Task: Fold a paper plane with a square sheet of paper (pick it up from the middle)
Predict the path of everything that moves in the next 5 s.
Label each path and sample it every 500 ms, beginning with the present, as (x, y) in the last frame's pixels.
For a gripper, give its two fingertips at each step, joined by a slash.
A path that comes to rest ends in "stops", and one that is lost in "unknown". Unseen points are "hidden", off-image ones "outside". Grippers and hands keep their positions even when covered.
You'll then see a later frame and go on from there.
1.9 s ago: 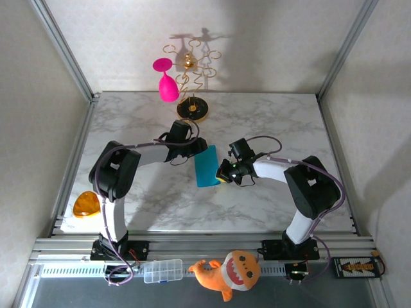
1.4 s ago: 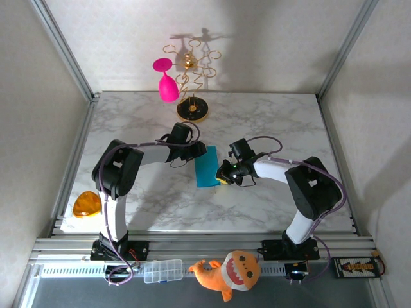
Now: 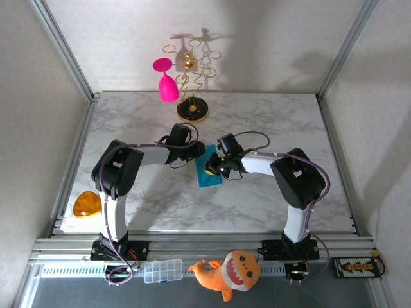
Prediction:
robot's left gripper: (200, 154)/(205, 151) (200, 154)/(205, 151) (200, 154)/(205, 151) (200, 154)/(205, 151) (200, 154)/(205, 151) (200, 154)/(205, 151) (195, 152)/(199, 150) (172, 144)/(178, 139) (179, 155)/(184, 151) (197, 164)/(199, 163) (200, 165)/(200, 165)
robot's right gripper: (205, 170)/(206, 170) (204, 169)/(204, 169) (203, 169)/(203, 169) (204, 168)/(204, 168) (204, 168)/(204, 168) (204, 169)/(204, 169) (203, 168)/(204, 169) (199, 164)/(204, 169) (200, 166)/(204, 169) (204, 169)/(204, 169) (204, 169)/(204, 169)

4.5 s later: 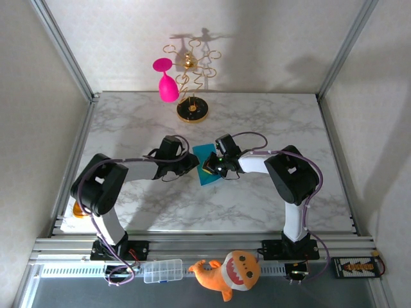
robot's left gripper: (197, 165)/(199, 163) (200, 165)/(200, 165) (200, 166)/(200, 166) (200, 165)/(200, 165) (201, 165)/(201, 165) (201, 165)/(201, 165) (201, 164)/(201, 164) (200, 162)/(202, 161) (205, 174)/(207, 173) (204, 177)/(206, 176) (203, 177)/(204, 176)
robot's right gripper: (204, 169)/(204, 169) (204, 169)/(204, 169) (204, 169)/(204, 169) (208, 163)/(208, 163) (209, 168)/(210, 168) (216, 169)/(217, 169) (208, 165)/(209, 165) (210, 168)/(210, 168) stops

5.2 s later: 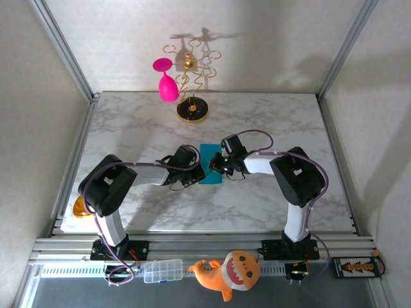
robot's right gripper: (211, 167)/(211, 167) (208, 171)/(208, 171) (219, 166)/(219, 166) (218, 161)/(218, 161) (214, 168)/(214, 168) stops

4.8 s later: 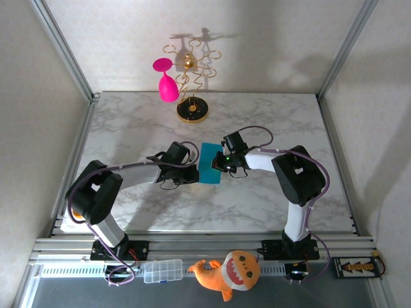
robot's left gripper: (197, 179)/(198, 179) (202, 175)/(202, 175) (201, 174)/(201, 174) (201, 175)/(201, 175) (203, 162)/(207, 160) (203, 161)/(205, 160) (201, 164)/(202, 163) (201, 164)/(202, 163) (201, 164)/(202, 163) (201, 164)/(202, 163) (192, 156)/(196, 153)
robot's right gripper: (214, 167)/(214, 168) (214, 166)/(214, 166) (209, 167)/(209, 167) (222, 161)/(223, 161) (225, 149)/(231, 153) (219, 158)/(226, 165) (215, 164)/(221, 170) (211, 162)/(216, 167) (210, 162)/(215, 167) (208, 163)/(211, 167) (211, 164)/(211, 164)

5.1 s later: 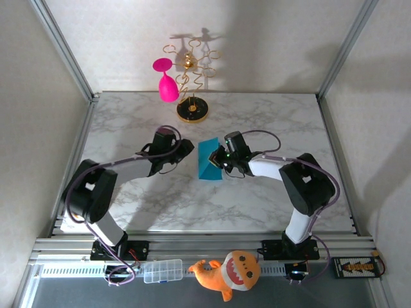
teal folded paper: (209, 160) (207, 137) (206, 138) (201, 139) (191, 141) (182, 143) (187, 150) (195, 155) (195, 155) (198, 158) (204, 162)
robot's left gripper: (188, 151)/(193, 147) (192, 153)/(198, 142) (202, 151)/(204, 144) (203, 147)/(204, 146) (193, 144)/(194, 144) (178, 147)/(178, 147) (190, 160)/(194, 160) (193, 160)/(205, 158) (162, 154)/(178, 143) (161, 152)/(176, 141) (166, 159)/(180, 147)
robot's right gripper: (210, 159)/(210, 160) (210, 138)/(210, 139) (208, 138)/(208, 138) (210, 139)/(211, 140) (230, 135)/(240, 143) (240, 139)/(252, 149) (247, 142)/(258, 152) (240, 147)/(250, 156) (196, 159)/(202, 161) (194, 171)/(200, 172) (204, 172)/(211, 172)

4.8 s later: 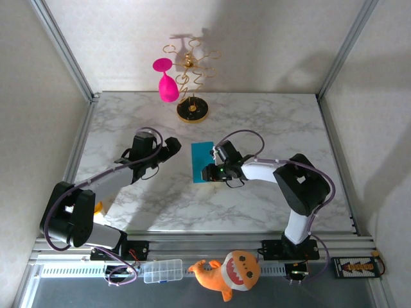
robot's left gripper: (162, 156)/(177, 144) (172, 168)/(184, 155) (184, 176)/(194, 167) (191, 177)/(196, 173) (191, 178)/(196, 175) (193, 178)/(197, 175) (195, 177)/(198, 174) (195, 172)/(198, 169) (195, 170)/(198, 167) (197, 167)/(198, 166) (198, 167)/(198, 167)
robot's right gripper: (203, 177)/(210, 177) (208, 163)/(214, 165) (208, 169)/(214, 172) (209, 170)/(214, 172) (209, 170)/(214, 172) (209, 170)/(214, 172) (209, 170)/(214, 172) (209, 170)/(214, 172) (209, 170)/(214, 172) (209, 170)/(214, 172) (205, 158)/(219, 158)

